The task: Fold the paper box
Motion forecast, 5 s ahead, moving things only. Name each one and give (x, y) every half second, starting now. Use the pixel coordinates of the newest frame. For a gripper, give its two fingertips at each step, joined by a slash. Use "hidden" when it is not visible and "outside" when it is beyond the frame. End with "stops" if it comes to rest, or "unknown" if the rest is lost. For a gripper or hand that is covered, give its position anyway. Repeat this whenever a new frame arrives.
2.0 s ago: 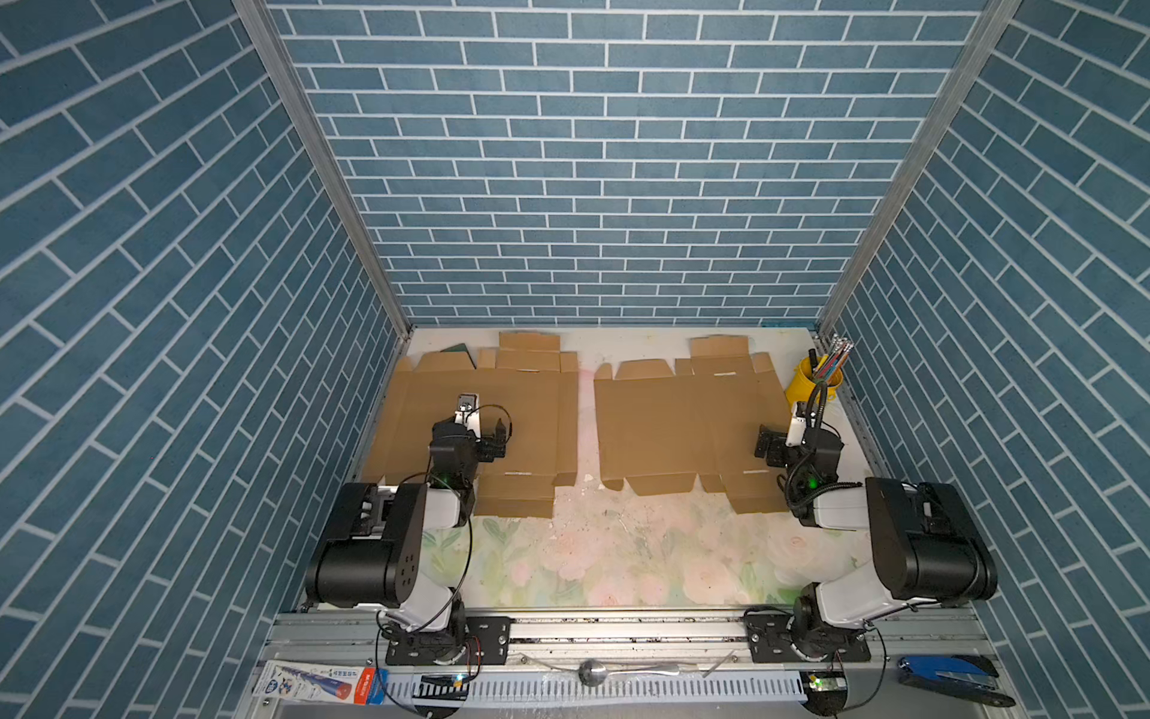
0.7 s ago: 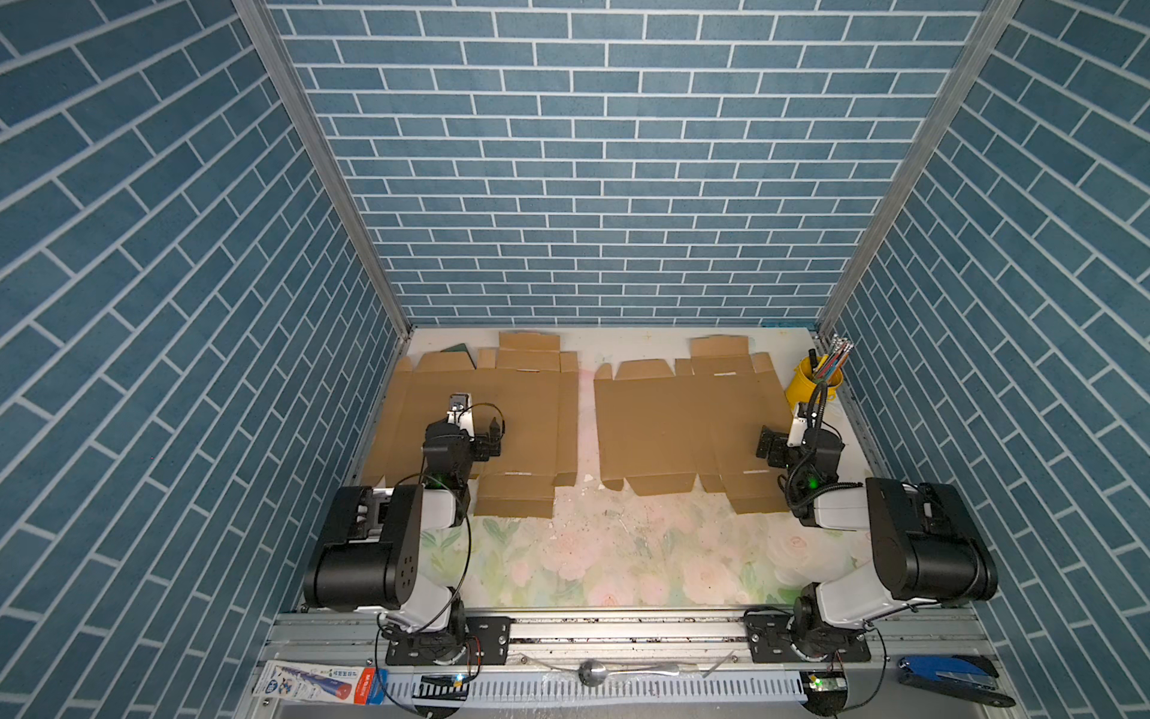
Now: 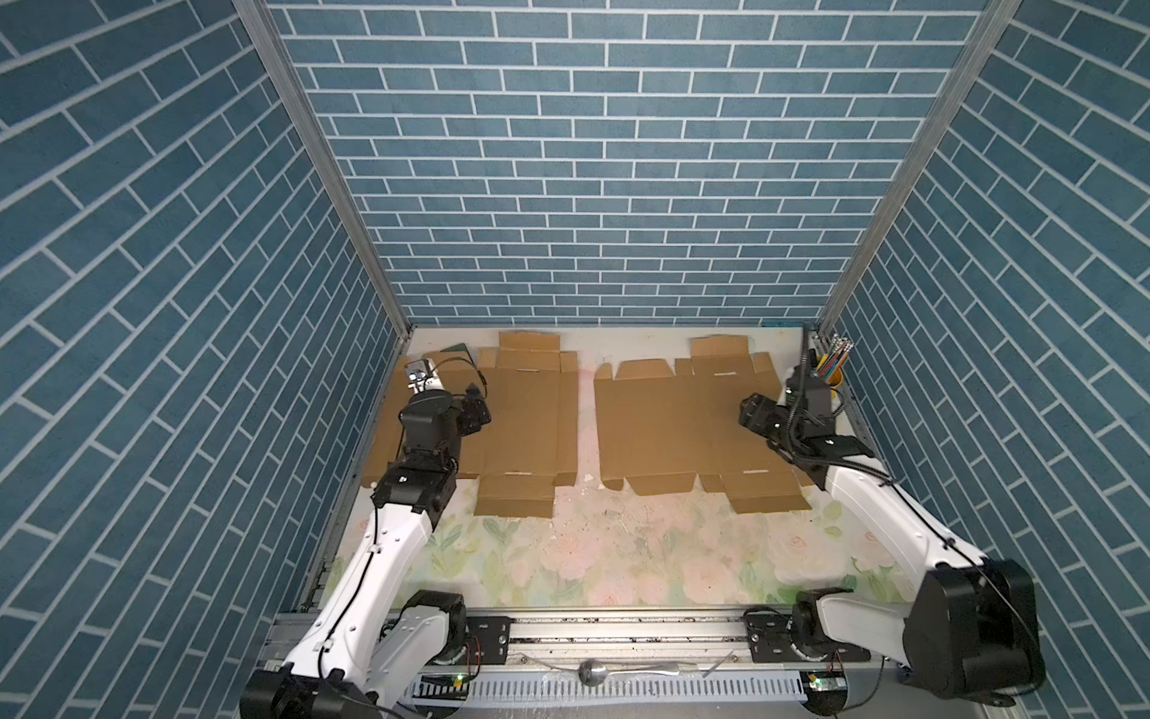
brown cardboard box blank: (482, 422) (482, 422) (482, 422) (482, 422) (525, 433) (568, 443) (622, 459) (637, 468) (624, 481) stops
robot's left gripper: (431, 401)/(473, 387) (503, 435)/(532, 430) (514, 467)/(530, 462) (516, 474)/(527, 470) (519, 472)/(529, 468) (510, 385)/(526, 383) (538, 409)/(553, 407) (537, 407)/(553, 406) (534, 385)/(559, 381) (560, 369)/(589, 365) (574, 382)/(597, 377)
robot's right gripper: (738, 405)/(767, 418) (608, 426)/(625, 433) (574, 409)/(590, 417) (561, 407)/(575, 415) (558, 408)/(558, 408) (616, 384)/(617, 384) (695, 408)/(696, 407) (668, 388)/(668, 387) (644, 403)/(645, 402) (638, 403)/(638, 402) (635, 402)/(635, 401)

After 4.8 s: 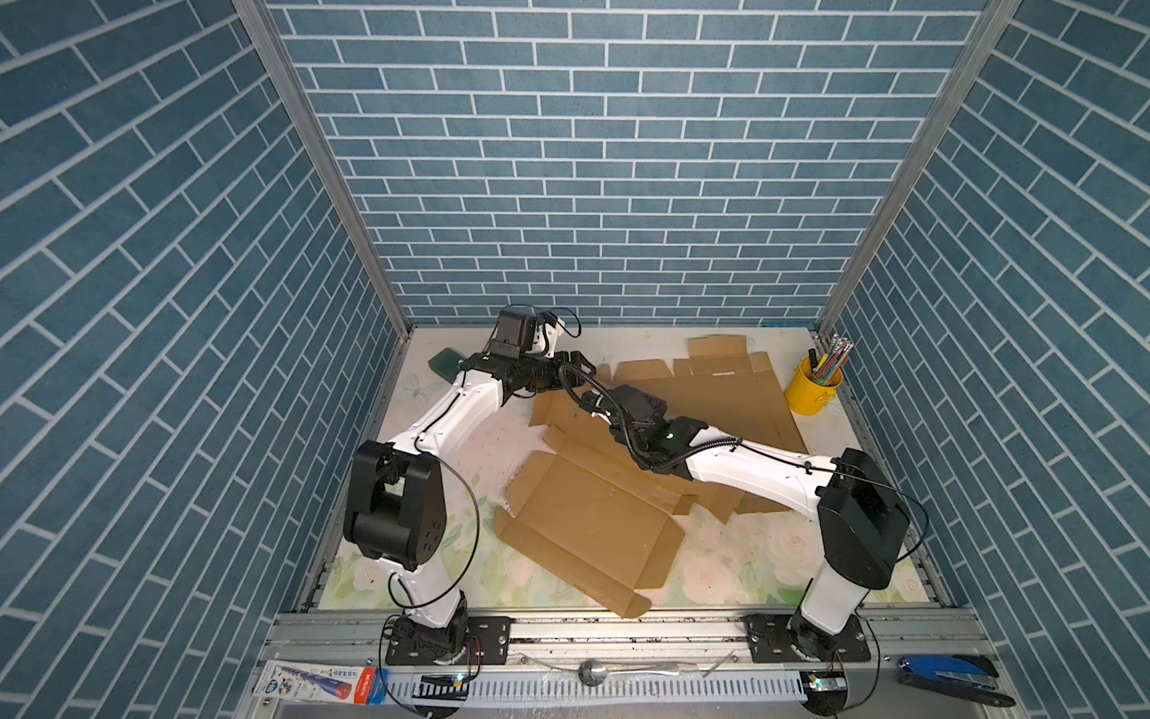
flat brown cardboard sheet: (701, 424) (701, 424) (701, 424) (701, 423) (701, 423) (701, 418) (700, 404) stops
robot's left gripper: (569, 376)/(595, 371) (582, 395)/(601, 387) (532, 409)/(552, 401) (540, 443)/(562, 433) (566, 445)/(585, 438) (549, 414)/(569, 409) (487, 383)/(508, 371) (505, 388)/(526, 380) (525, 402)/(546, 403) (540, 424)/(562, 430) (548, 435)/(568, 441)

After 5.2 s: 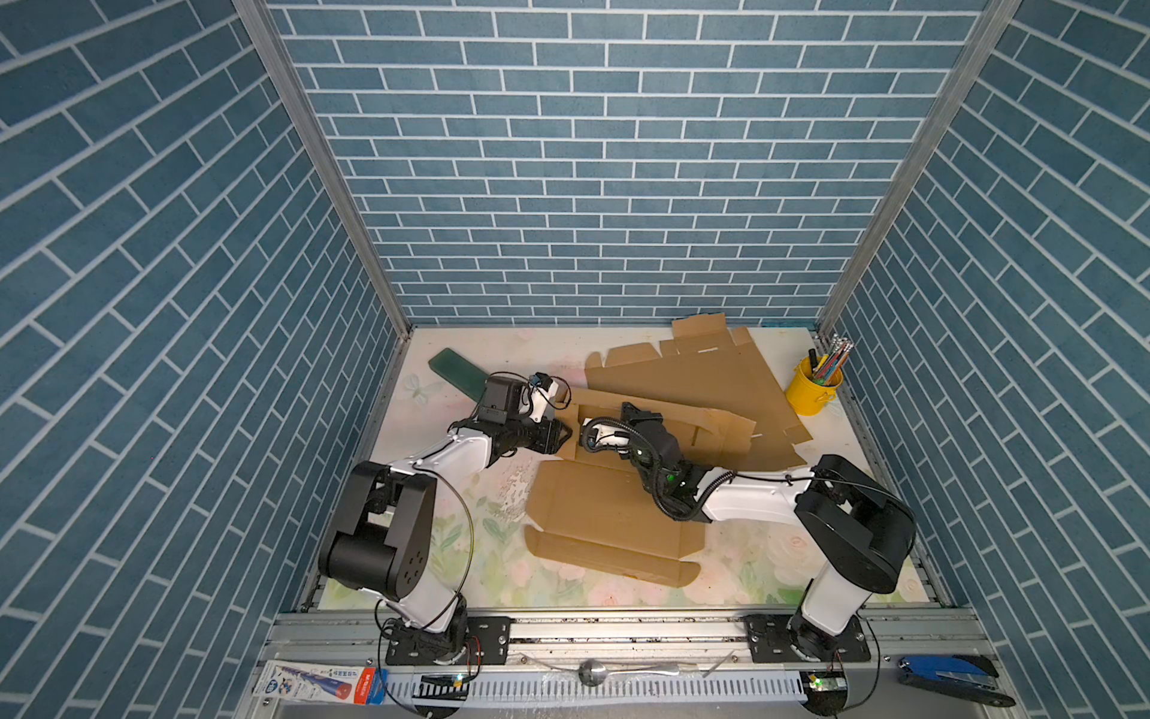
robot's left gripper: (551, 426)/(571, 433) (559, 412)/(575, 418) (564, 416)/(566, 416) (558, 417)/(568, 420) (558, 428)/(573, 432) (566, 425)/(567, 425) (559, 425)/(572, 429) (550, 424)/(571, 430) (560, 412)/(568, 415) (555, 416)/(557, 416) (534, 426)/(535, 426)
robot's right gripper: (625, 406)/(625, 405) (625, 405)/(625, 405) (623, 406)/(623, 405) (624, 406)/(624, 405) (625, 406)/(625, 405) (626, 406)/(626, 405) (625, 406)/(625, 405) (624, 406)/(624, 405) (623, 406)/(623, 405) (623, 421)/(631, 401) (682, 382)/(706, 377)

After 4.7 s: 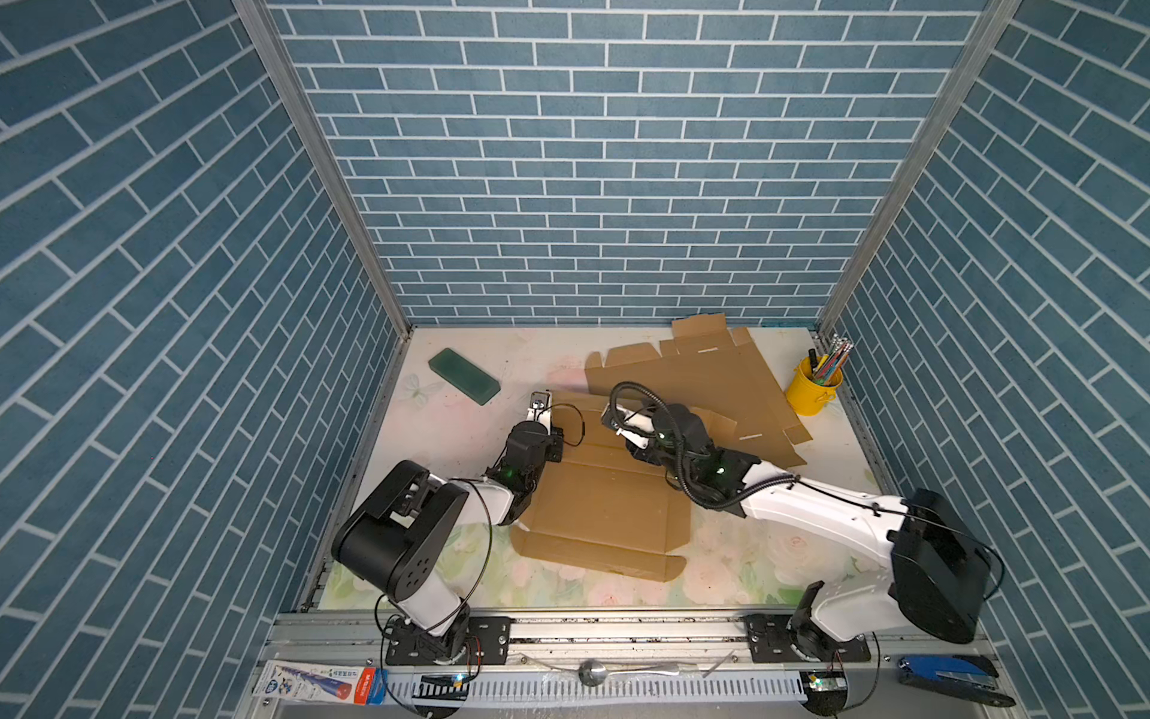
robot's left gripper: (546, 418)/(548, 419) (535, 430)/(536, 430) (535, 433)/(536, 433) (533, 434)/(535, 434) (534, 434)/(536, 434) (537, 432)/(538, 432) (535, 430)/(537, 430) (533, 430)/(534, 430) (526, 430)/(530, 430) (496, 432)/(521, 429) (483, 433)/(509, 430)
robot's right gripper: (631, 421)/(645, 399) (689, 378)/(711, 383) (657, 404)/(683, 415) (653, 399)/(664, 406) (714, 378)/(733, 385) (706, 410)/(725, 399) (697, 417)/(698, 417) (680, 424)/(681, 423) (684, 419)/(685, 419) stops

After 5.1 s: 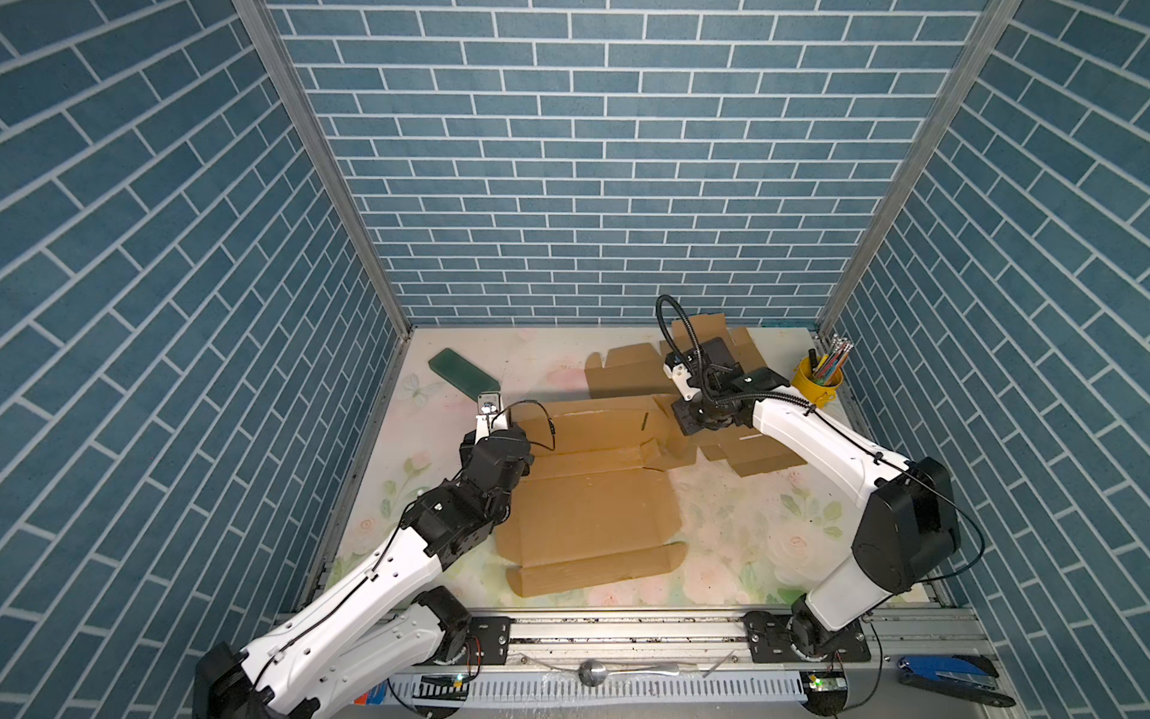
brown cardboard box blank: (591, 491) (612, 482) stops
robot's left gripper: (487, 426)/(515, 424) (551, 410)/(576, 415) (682, 487)/(694, 492) (691, 496)/(697, 498) (690, 494)/(696, 495) (659, 464)/(674, 469) (559, 450)/(579, 455) (540, 441)/(561, 445) (549, 432)/(551, 432) stops
robot's right gripper: (683, 413)/(684, 413) (702, 411)/(703, 410) (703, 413)/(704, 413) (700, 416)/(701, 416) (695, 430)/(696, 430) (701, 428)/(702, 428) (702, 428)/(702, 428) (701, 427)/(702, 427) (692, 427)/(699, 427) (699, 412)/(713, 414) (720, 433)/(733, 434)

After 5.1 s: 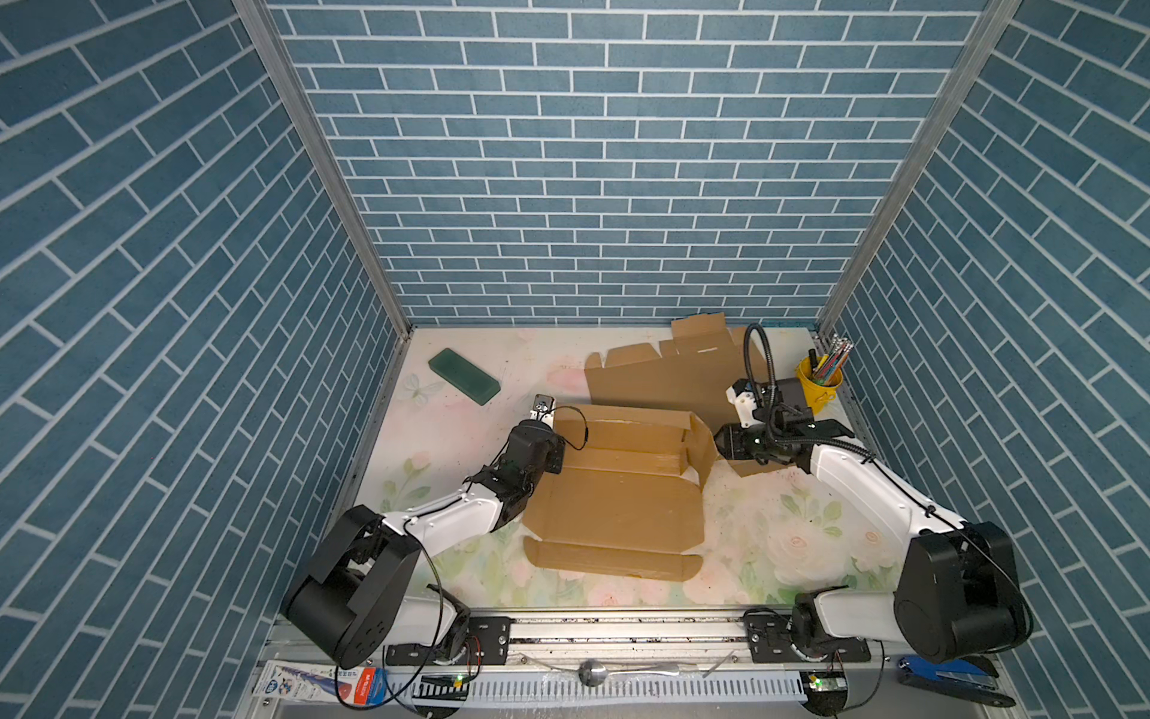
robot's left gripper: (549, 430)/(551, 431) (546, 430)/(548, 430) (546, 430)/(548, 431) (546, 430)/(548, 431) (547, 431)/(549, 432) (551, 433)/(553, 434) (550, 432)/(552, 432) (551, 429)/(553, 430) (554, 408)/(556, 408) (565, 416)/(567, 417) (567, 420)/(571, 421)
robot's right gripper: (710, 442)/(725, 442) (683, 453)/(700, 444) (682, 470)/(699, 461) (671, 457)/(692, 449) (682, 435)/(694, 433) (686, 428)/(687, 428) (676, 429)/(695, 426) (678, 433)/(692, 430) (675, 410)/(702, 398) (633, 409)/(653, 394) (627, 412)/(636, 404)

